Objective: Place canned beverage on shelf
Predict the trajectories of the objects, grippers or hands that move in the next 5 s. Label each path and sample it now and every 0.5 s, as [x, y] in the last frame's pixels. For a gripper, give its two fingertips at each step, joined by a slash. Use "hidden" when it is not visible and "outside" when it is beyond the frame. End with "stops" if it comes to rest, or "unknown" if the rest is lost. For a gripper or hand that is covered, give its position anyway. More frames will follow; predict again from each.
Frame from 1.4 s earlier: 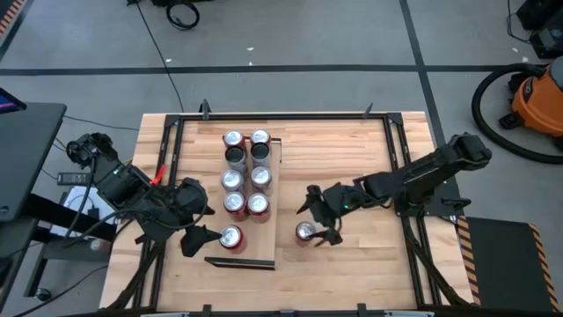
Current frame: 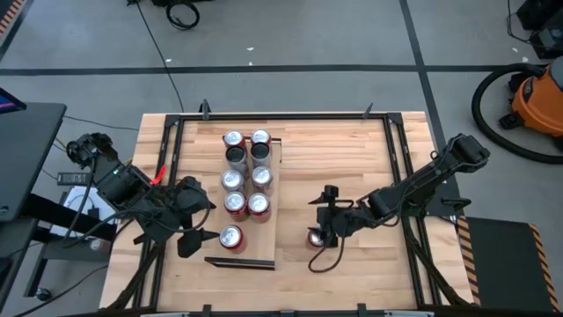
red soda can: [316, 239] [316, 236] [316, 233] [316, 230] [318, 228] [319, 226] [318, 223] [316, 220] [316, 219] [315, 218] [311, 223]
robot's right gripper: [308, 226]/[309, 203] [313, 240]/[308, 216] [306, 233]/[304, 210] [312, 219]/[314, 197] [328, 206]/[334, 185] [330, 227]/[334, 205] [327, 226]/[330, 204] [333, 219]/[336, 201] [326, 228]/[332, 209] [316, 227]/[322, 207] [303, 230]/[309, 211]

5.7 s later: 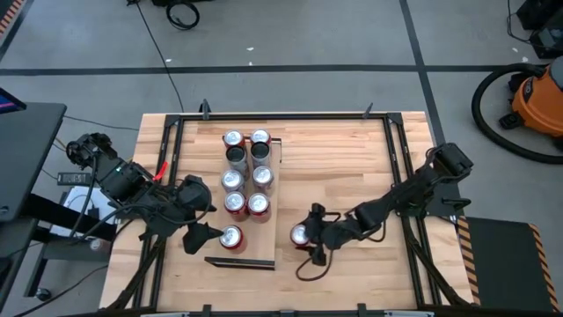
red soda can: [300, 236] [289, 228] [280, 233] [268, 241] [262, 236] [260, 237] stops
robot's left gripper: [216, 210]/[223, 233] [215, 212]/[221, 236] [214, 210]/[219, 236] [213, 211]/[217, 236] [213, 211]/[217, 236] [214, 209]/[218, 235] [214, 209]/[218, 235] [214, 209]/[218, 235] [214, 209]/[218, 235] [218, 197]/[219, 227] [215, 192]/[216, 212]
robot's right gripper: [296, 246]/[297, 227] [279, 236]/[285, 215] [273, 240]/[280, 218] [252, 251]/[262, 229] [252, 242]/[265, 223] [251, 241]/[263, 223] [248, 251]/[258, 228] [246, 245]/[256, 222] [247, 239]/[256, 213] [263, 228]/[271, 201] [282, 217]/[290, 192]

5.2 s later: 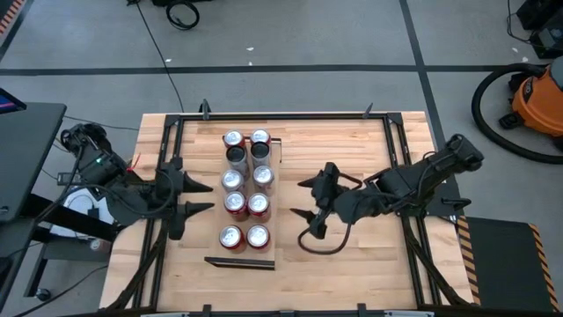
robot's left gripper: [213, 190]/[215, 205] [210, 186]/[211, 192] [212, 182]/[212, 183] [215, 181]/[215, 182] [211, 175]/[211, 175] [214, 179]/[214, 179] [216, 182]/[216, 182] [216, 201]/[216, 201] [218, 187]/[218, 187] stops
robot's right gripper: [291, 210]/[298, 186] [309, 193]/[316, 173] [327, 177]/[333, 160] [334, 177]/[340, 164] [343, 172]/[349, 161] [351, 174]/[353, 165] [353, 177]/[353, 176] [352, 170]/[352, 170] [350, 186]/[350, 185] stops

